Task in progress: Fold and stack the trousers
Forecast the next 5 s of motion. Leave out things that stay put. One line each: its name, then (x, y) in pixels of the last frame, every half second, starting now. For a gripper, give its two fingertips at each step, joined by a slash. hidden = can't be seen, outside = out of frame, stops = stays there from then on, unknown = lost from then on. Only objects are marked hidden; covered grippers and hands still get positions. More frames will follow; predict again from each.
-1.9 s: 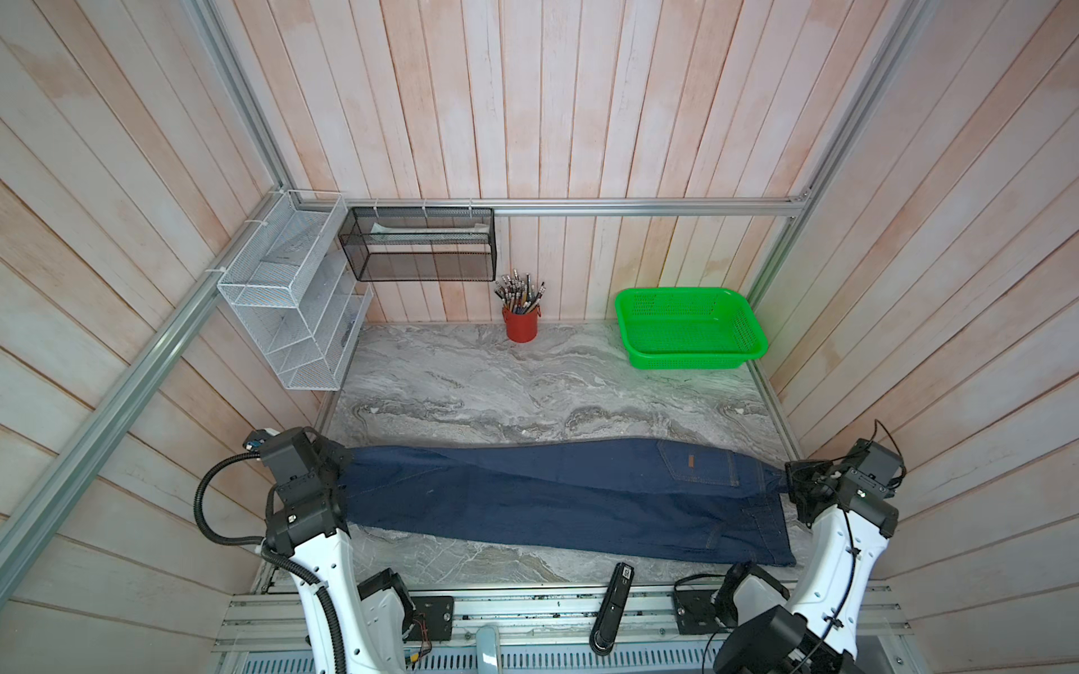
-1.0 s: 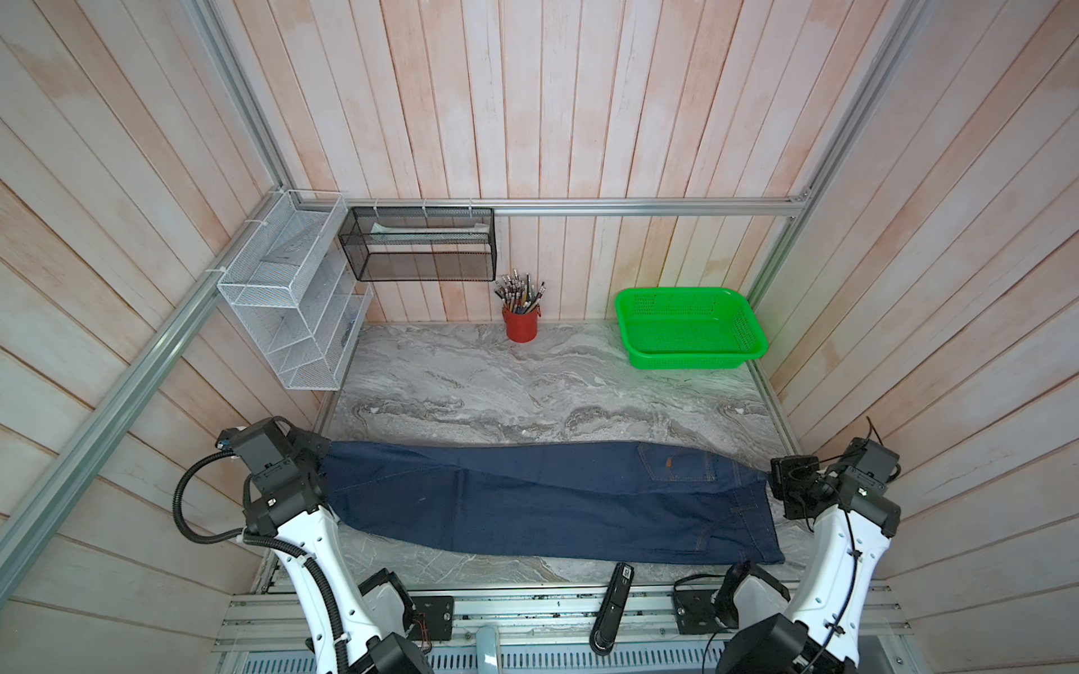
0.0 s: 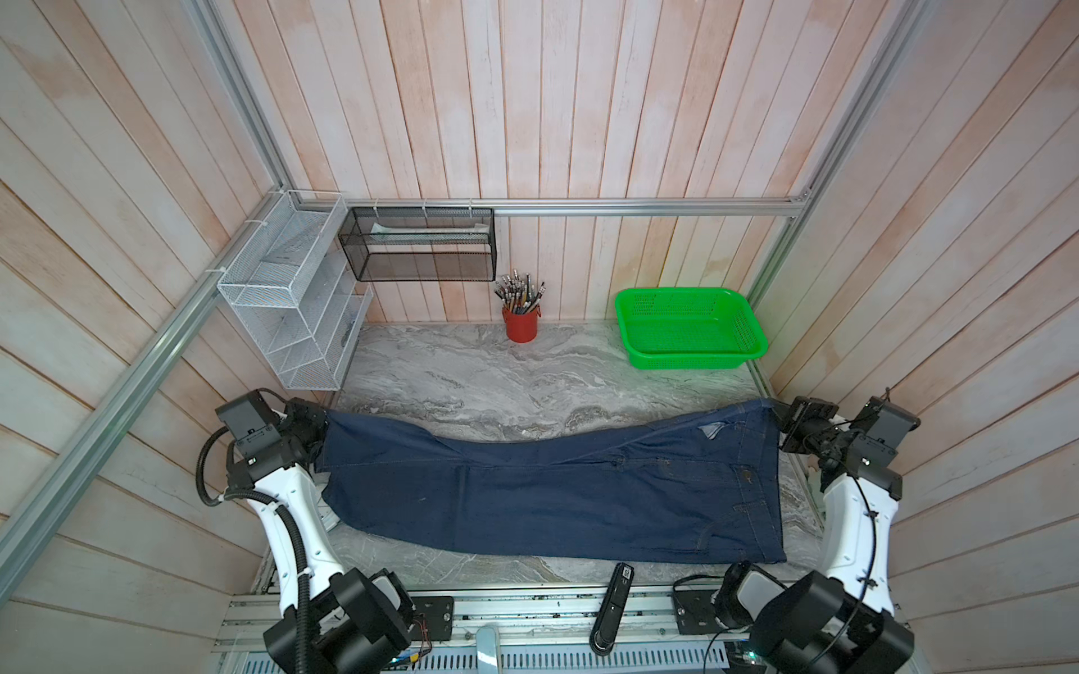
dark blue jeans: (563, 489) (576, 442) (548, 462) (560, 472) (578, 438) (570, 448) stops
robot's left gripper: (325, 412)/(325, 412) (332, 353)/(332, 353) (333, 412)/(333, 412) (354, 443)/(354, 443) (328, 387)/(328, 387) (356, 445)/(356, 445) (353, 456)/(353, 456) (358, 469)/(358, 469) stops
robot's right gripper: (770, 400)/(770, 400) (767, 338)/(767, 338) (807, 408)/(807, 408) (785, 415)/(785, 415) (780, 342)/(780, 342) (766, 400)/(766, 400) (775, 413)/(775, 413) (772, 426)/(772, 426) (772, 434)/(773, 435) (778, 430)/(781, 439) (761, 395)/(766, 406)

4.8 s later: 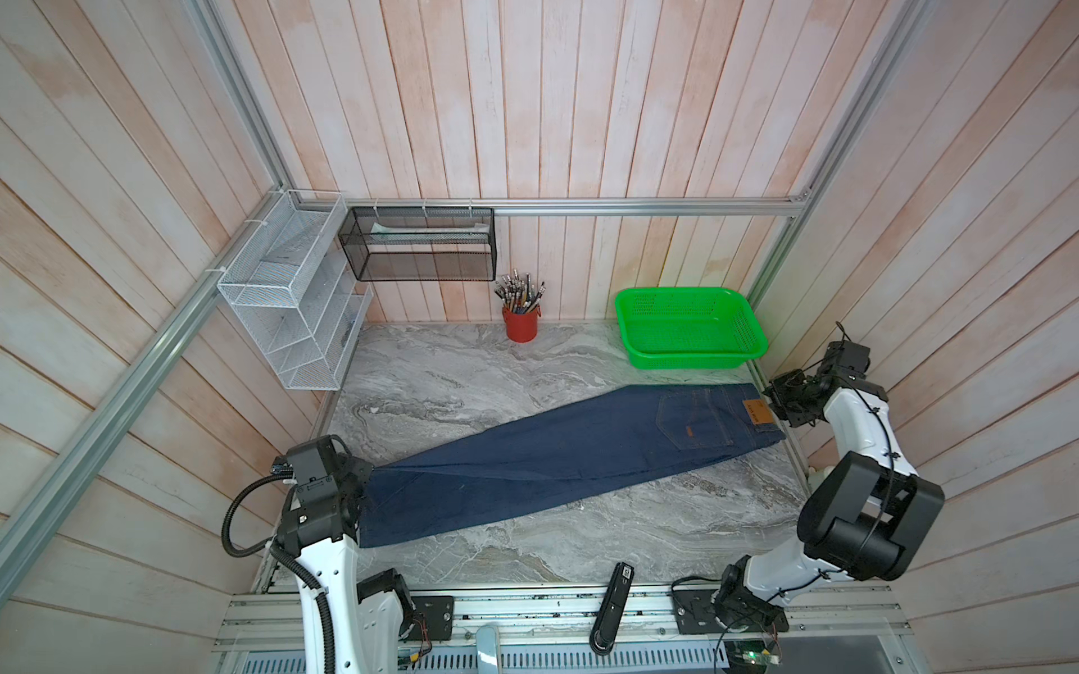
dark blue jeans: (570, 453) (570, 453) (572, 453) (576, 453) (588, 449) (590, 452) (592, 456) stops
robot's left gripper: (354, 474)/(354, 474) (398, 448)/(398, 448) (543, 450)/(543, 450) (573, 461)/(573, 461) (667, 358)/(667, 358) (611, 434)/(612, 435) (671, 470)/(675, 473) (631, 473)/(657, 485) (592, 508)/(619, 506) (597, 508)/(619, 507) (589, 497)/(590, 497)
robot's right gripper: (766, 394)/(770, 404) (742, 384)/(747, 394) (715, 392)/(722, 401) (704, 389)/(710, 398) (713, 379)/(719, 388) (714, 381)/(721, 389) (722, 378)/(728, 387) (720, 378)/(727, 388) (682, 407)/(691, 414) stops

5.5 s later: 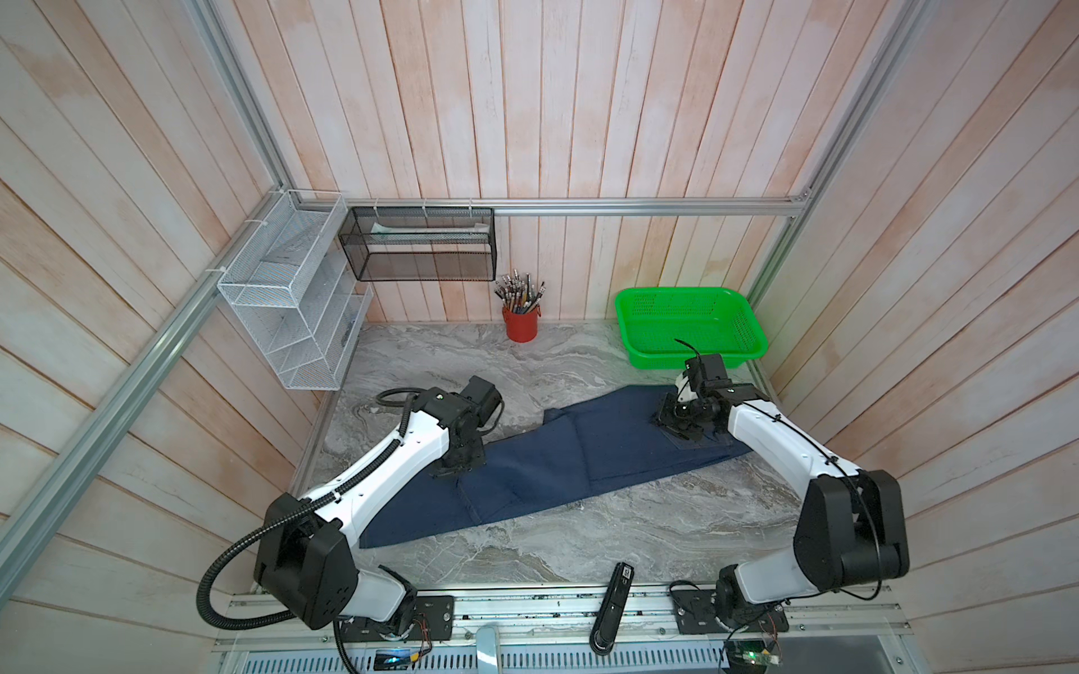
robot's left gripper: (458, 469)/(458, 469) (403, 470)/(404, 470) (393, 458)/(394, 458) (403, 441)/(404, 441) (534, 454)/(539, 453) (524, 443)/(567, 445) (504, 461)/(528, 476) (506, 470)/(521, 484) (504, 470)/(510, 476) (506, 456)/(507, 456) (487, 430)/(488, 430)
robot's right gripper: (651, 421)/(661, 426) (631, 438)/(641, 442) (630, 430)/(640, 434) (630, 426)/(640, 430) (629, 417)/(640, 421) stops

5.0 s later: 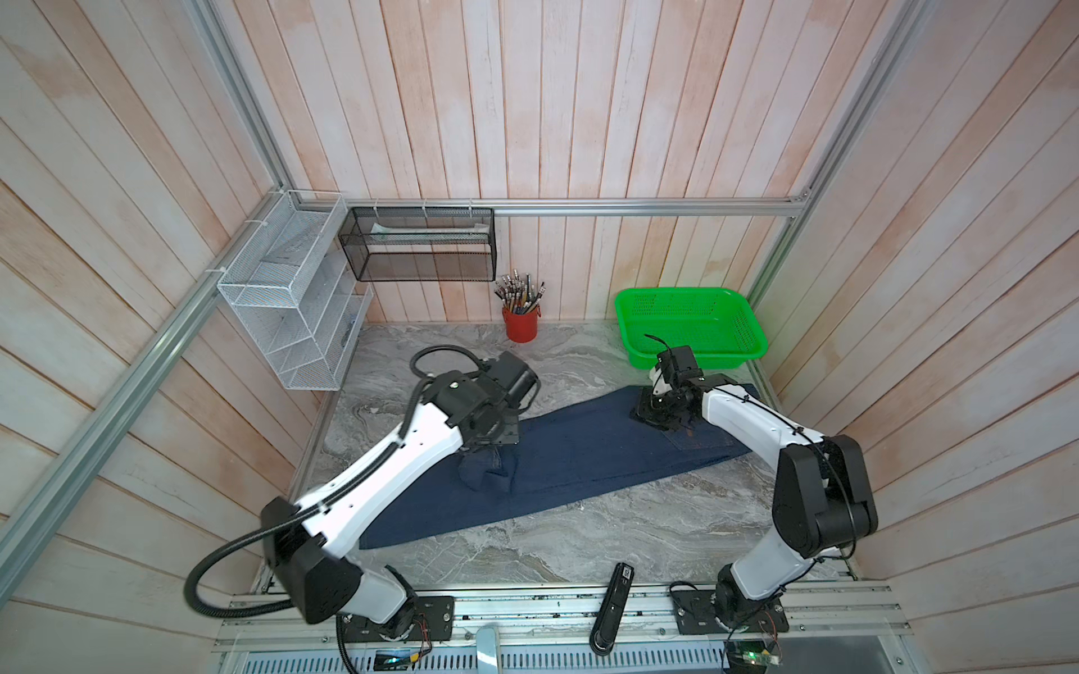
dark blue jeans: (570, 453) (562, 453) (554, 453) (550, 456) (550, 460) (551, 460) (553, 460) (572, 452) (589, 447) (595, 447) (599, 447)
robot's left gripper: (494, 432)/(494, 432) (380, 477)/(380, 477) (400, 455)/(401, 455) (367, 477)/(367, 476) (365, 487)/(365, 486) (350, 498)/(367, 484) (351, 481)/(380, 453) (363, 480)/(390, 451) (374, 479)/(401, 451) (400, 501)/(421, 476) (419, 497)/(432, 484)
robot's right gripper: (631, 415)/(640, 419) (626, 412)/(636, 416) (628, 417)/(637, 421) (629, 423)/(638, 426) (626, 429)/(636, 433) (623, 431)/(633, 435) (599, 440)/(609, 443) (602, 434)/(612, 437) (644, 421)/(653, 426) stops

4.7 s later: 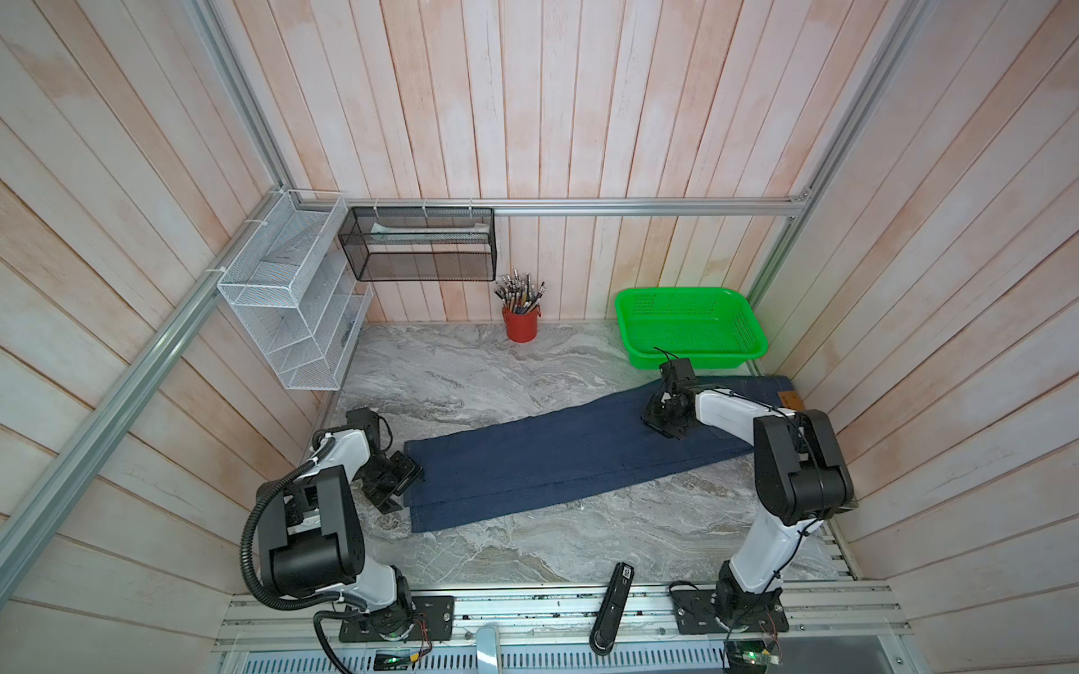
dark blue jeans: (595, 447) (602, 447) (597, 445) (573, 440) (552, 444) (567, 444) (594, 441) (607, 440) stops
robot's left gripper: (403, 507)/(424, 483) (433, 488)/(434, 487) (416, 472)/(417, 471) (374, 449)/(375, 448) (339, 438)/(340, 437) (409, 412)/(409, 412) (519, 417)/(520, 417) (583, 425)/(584, 425) (594, 432)/(603, 432) (579, 408)/(606, 403) (469, 457)/(504, 438)
robot's right gripper: (645, 423)/(654, 428) (646, 425)/(654, 430) (645, 429)/(654, 434) (617, 433)/(627, 437) (589, 424)/(599, 427) (593, 423)/(603, 427) (638, 401)/(648, 407) (668, 393)/(678, 400) (667, 396)/(677, 403) (639, 402)/(649, 408) (594, 422)/(604, 425)

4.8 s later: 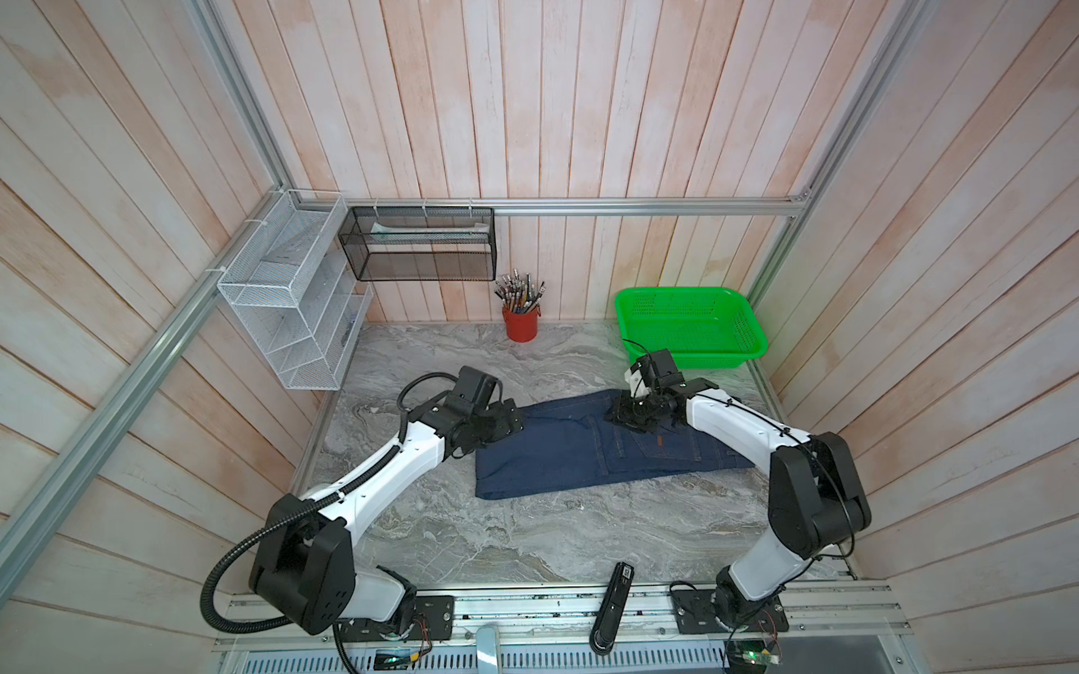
dark blue jeans: (610, 440) (610, 440) (611, 440) (592, 438) (545, 437) (504, 438) (524, 439) (549, 439) (568, 437) (573, 438) (581, 437)
robot's left gripper: (487, 435)/(522, 419) (473, 462)/(504, 446) (481, 455)/(506, 441) (487, 448)/(487, 448) (420, 433)/(420, 433) (391, 426)/(391, 426) (451, 413)/(452, 413) (546, 413)/(546, 413) (595, 413)/(595, 413) (599, 413)/(600, 413) (604, 405)/(605, 405)
robot's right gripper: (605, 418)/(615, 422) (592, 420)/(602, 423) (600, 417)/(609, 420) (606, 413)/(616, 417) (610, 412)/(620, 416) (634, 410)/(644, 414) (634, 423)/(643, 427) (631, 429)/(640, 433) (637, 432)/(646, 436) (653, 426)/(664, 431) (648, 431)/(657, 437)

